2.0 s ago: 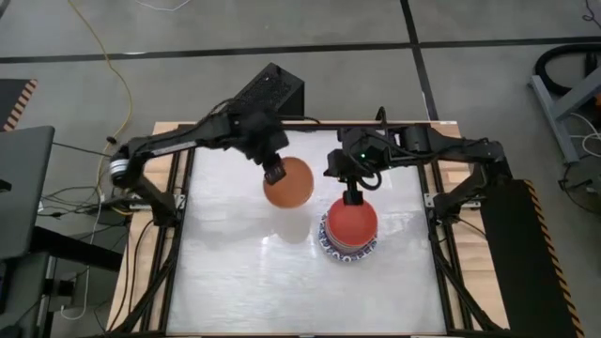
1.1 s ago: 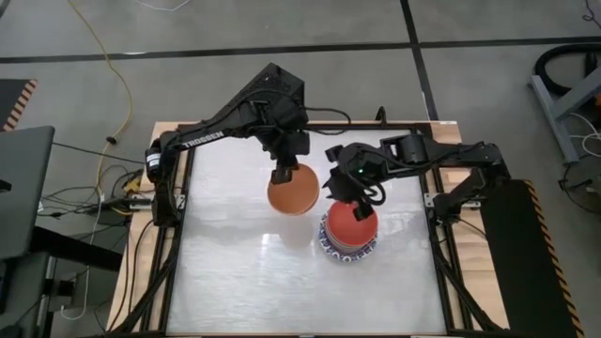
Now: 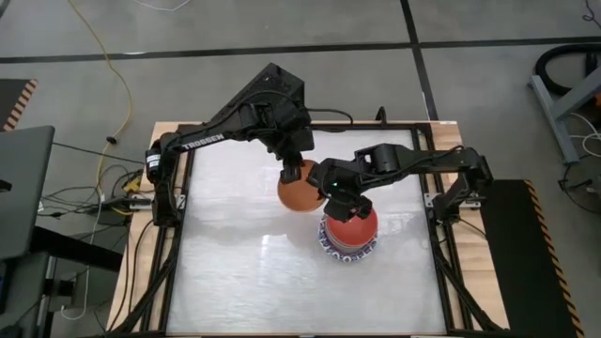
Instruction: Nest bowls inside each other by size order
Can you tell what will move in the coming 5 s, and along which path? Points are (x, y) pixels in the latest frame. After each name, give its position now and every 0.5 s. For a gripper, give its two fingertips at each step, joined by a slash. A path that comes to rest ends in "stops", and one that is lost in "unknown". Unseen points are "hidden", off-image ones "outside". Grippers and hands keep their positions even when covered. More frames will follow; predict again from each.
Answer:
terracotta bowl: (302, 186) (307, 183) (310, 184) (312, 180) (312, 167) (327, 150) (362, 127) (382, 134) (369, 165) (359, 183) (359, 196)
robot's left gripper: (305, 166)/(305, 166) (304, 163)/(304, 163) (304, 165)/(304, 165) (306, 165)/(306, 165) (308, 160)/(308, 172) (289, 143)/(290, 158) (270, 138)/(269, 154) (250, 137)/(252, 152) (243, 154)/(247, 166) stops
robot's right gripper: (327, 205)/(317, 198) (334, 200)/(325, 194) (337, 198)/(330, 194) (336, 197)/(336, 196) (336, 192)/(336, 191) (336, 164)/(336, 164) (358, 147)/(358, 146) (391, 157)/(391, 156) (371, 190)/(370, 189) (359, 214)/(359, 213) (365, 229)/(364, 228)

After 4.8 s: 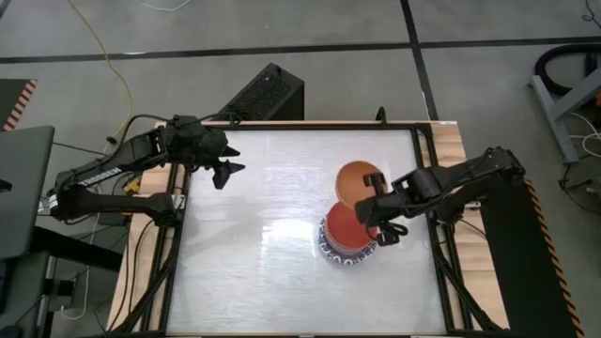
terracotta bowl: (361, 186) (356, 211) (354, 223) (355, 224) (351, 223) (349, 220) (348, 218) stops
red bowl: (351, 224) (351, 225) (351, 225) (351, 225) (350, 224) (349, 221) (348, 219) (347, 216) stops
pale grey bowl: (349, 231) (349, 231) (349, 231) (349, 231) (348, 230) (347, 228) (346, 225) (345, 223) (345, 220) stops
blue and white patterned bowl: (347, 237) (347, 237) (347, 237) (347, 237) (346, 236) (345, 234) (344, 232) (343, 229) (343, 226) stops
robot's right gripper: (363, 215)/(363, 214) (360, 239)/(360, 238) (360, 252)/(360, 251) (362, 252)/(362, 251) (357, 250)/(357, 249) (357, 245)/(356, 240) (358, 240)/(356, 229) (357, 232)/(356, 220) (355, 233)/(354, 220) (354, 230)/(353, 214) (351, 217)/(352, 212)

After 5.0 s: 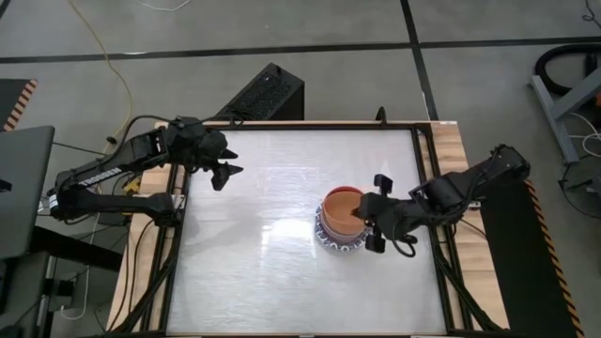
robot's left gripper: (239, 157)/(244, 168) (238, 154)/(243, 166) (238, 154)/(243, 166) (238, 154)/(243, 165) (244, 152)/(248, 163) (257, 153)/(255, 167) (244, 146)/(241, 162) (236, 155)/(235, 170) (229, 165)/(230, 177) (229, 172)/(230, 182) (235, 180)/(235, 191)
robot's right gripper: (351, 217)/(352, 212) (356, 213)/(356, 213) (350, 226)/(350, 226) (348, 229)/(348, 229) (354, 207)/(354, 207) (355, 186)/(355, 186) (371, 168)/(371, 168) (388, 165)/(388, 165) (403, 166)/(403, 166) (391, 173)/(391, 173) (378, 182)/(378, 182)

